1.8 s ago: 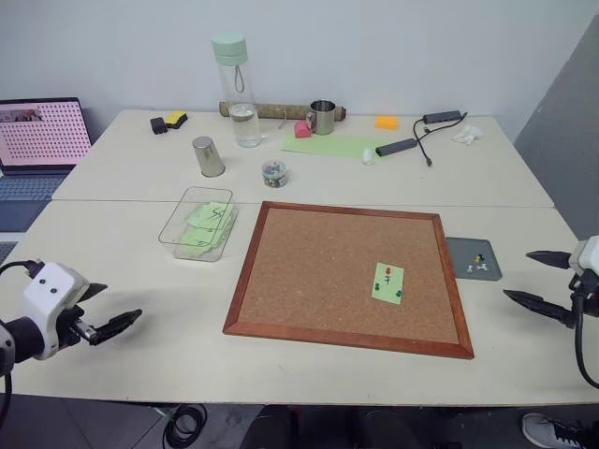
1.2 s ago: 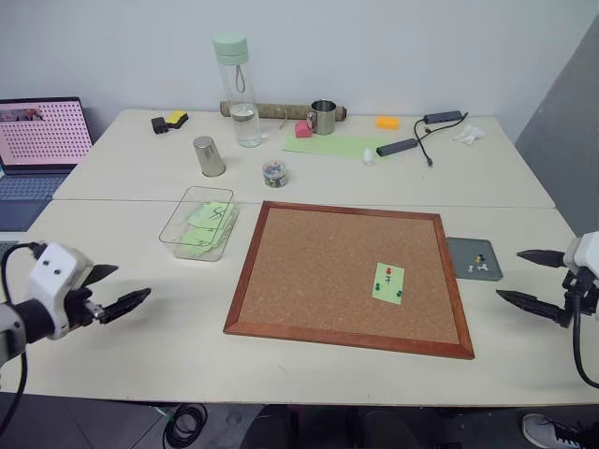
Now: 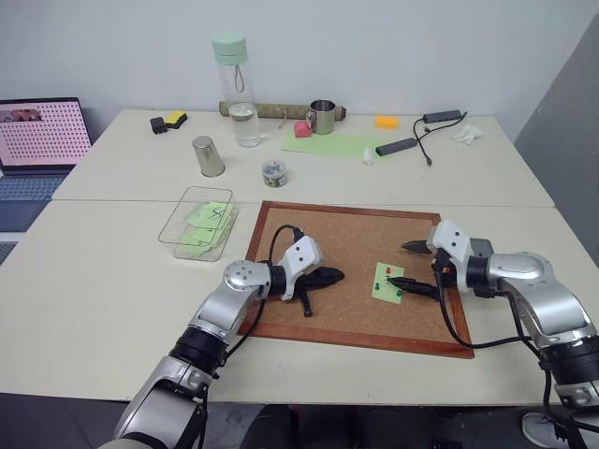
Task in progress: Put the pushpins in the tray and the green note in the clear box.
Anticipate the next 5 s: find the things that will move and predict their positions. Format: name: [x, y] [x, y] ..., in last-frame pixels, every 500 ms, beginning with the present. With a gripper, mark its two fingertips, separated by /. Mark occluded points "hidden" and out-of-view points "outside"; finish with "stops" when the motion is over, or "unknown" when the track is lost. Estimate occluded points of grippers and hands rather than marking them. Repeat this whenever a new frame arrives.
red pushpin: [387, 271] [387, 271] [387, 271] [386, 254] [458, 246] [462, 250] hidden [462, 250] stops
green pushpin: [399, 294] [399, 294] [399, 294] [399, 294] [399, 294] [399, 294] [399, 294] [399, 294] [399, 294] [426, 277] [460, 255]
right gripper: [387, 280]/[402, 246] [384, 273]/[389, 258] [383, 271]/[384, 268] [382, 254]/[384, 251] [455, 246]/[457, 243] [461, 251]/[474, 245] [403, 292]/[414, 267] [390, 297]/[399, 279] [392, 293]/[394, 289] [421, 275]/[423, 272] [458, 253]/[460, 250]

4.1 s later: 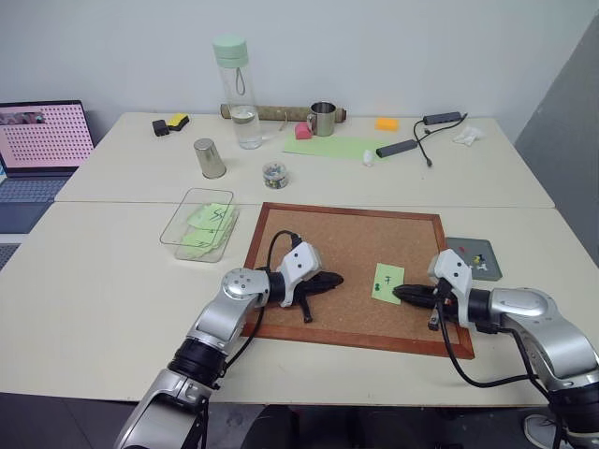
green pushpin: [399, 294] [433, 272] [467, 251] hidden [464, 254] [464, 254] [464, 254] [464, 254] hidden hidden hidden
green pushpin: [376, 286] [376, 286] [376, 286] [376, 286] [376, 286] [376, 286] [376, 286] [378, 278] [376, 263] [368, 262] [362, 265]
green paper note: [387, 283] [387, 282] [387, 282] [387, 282] [387, 282] [387, 282] [387, 282] [389, 271] [387, 250] [377, 244] [372, 247]
left gripper: [343, 280]/[342, 277] [343, 280]/[342, 277] [343, 281]/[342, 277] [343, 281]/[342, 278] [343, 282]/[341, 279] [342, 282]/[340, 279] [342, 283]/[340, 279] [338, 277]/[335, 273] [343, 258]/[334, 253] [365, 244]/[351, 239] [379, 242]/[371, 239]
right gripper: [392, 293]/[394, 289] [429, 271]/[431, 268] [465, 249]/[467, 246] [457, 248]/[476, 236] [408, 276]/[428, 249] [374, 293]/[384, 270] [369, 289]/[373, 279] [372, 279]/[374, 275] [372, 265]/[372, 260] [364, 264]/[363, 259] [358, 267]/[358, 262]

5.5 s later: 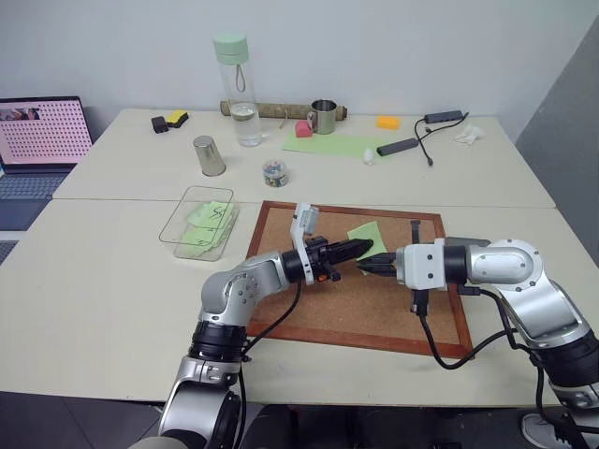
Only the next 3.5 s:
green pushpin: [361, 265] [368, 243] [424, 246] [464, 258] hidden [467, 257] stops
green paper note: [370, 247] [362, 250] [360, 253] [352, 252] [327, 235] [212, 195] [194, 218] [199, 235]
left gripper: [373, 243]/[372, 240] [367, 247]/[365, 244] [366, 248]/[364, 246] [359, 247]/[357, 245] [333, 231]/[331, 228] [220, 189]/[217, 186] [204, 186]/[184, 181] [176, 243]/[148, 222]
right gripper: [357, 267]/[357, 262] [365, 245]/[364, 240] [420, 247]/[422, 243] [458, 257]/[465, 248] [442, 244]/[469, 211] [359, 225]/[372, 171] [354, 240]/[363, 190] [403, 261]/[417, 216]

